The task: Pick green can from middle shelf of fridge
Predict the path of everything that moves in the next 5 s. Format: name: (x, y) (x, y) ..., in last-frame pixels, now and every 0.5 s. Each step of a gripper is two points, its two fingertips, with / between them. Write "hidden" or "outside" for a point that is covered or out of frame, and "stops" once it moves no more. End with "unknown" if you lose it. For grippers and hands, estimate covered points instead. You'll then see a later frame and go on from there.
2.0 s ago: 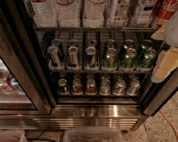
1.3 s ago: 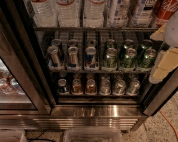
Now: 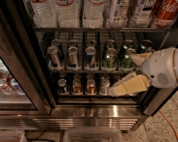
robot gripper: (110, 93)/(131, 56) (108, 89)/(131, 55) (103, 86)/(131, 56) (88, 93)/(121, 68) (83, 92)/(118, 71) (98, 65)/(136, 55) (103, 56)/(142, 49) (107, 56)/(147, 50) (108, 59)/(148, 53) (109, 64)/(149, 58) (110, 69)/(149, 62)

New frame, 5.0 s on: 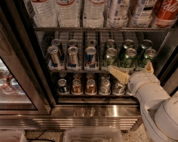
robot gripper: (110, 69)/(149, 62) (108, 72)/(147, 68) (109, 72)/(148, 72) (110, 73)/(148, 73) (110, 73)/(147, 75) (112, 74)/(146, 76) (115, 73)/(142, 75) (123, 72)/(134, 73) (121, 71)/(136, 71) (119, 68)/(136, 69) (119, 65)/(136, 66)

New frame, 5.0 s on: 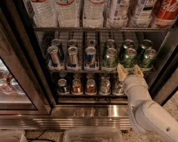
green soda can: (128, 59) (128, 59) (128, 58) (128, 57) (127, 57) (128, 57) (128, 57) (130, 54) (132, 53) (135, 52) (141, 57)
robot gripper: (119, 65)/(136, 66) (118, 61)/(136, 62) (118, 58)/(136, 59) (118, 56)/(136, 57) (118, 55)/(136, 56) (119, 55)/(136, 56) (119, 55)/(136, 56) (121, 52)/(139, 53) (123, 51)/(142, 52) (125, 50)/(145, 51) (130, 56)/(152, 56)

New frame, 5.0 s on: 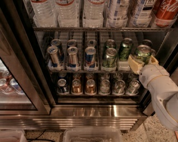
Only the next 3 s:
green soda can: (141, 57) (138, 57) (125, 54) (123, 55) (119, 63) (115, 74) (110, 82)
robot gripper: (130, 56)/(152, 56) (126, 57)/(148, 55) (114, 57)/(135, 52) (112, 58)/(133, 52) (108, 68)/(129, 59) (104, 80)/(124, 67) (98, 91)/(119, 75)

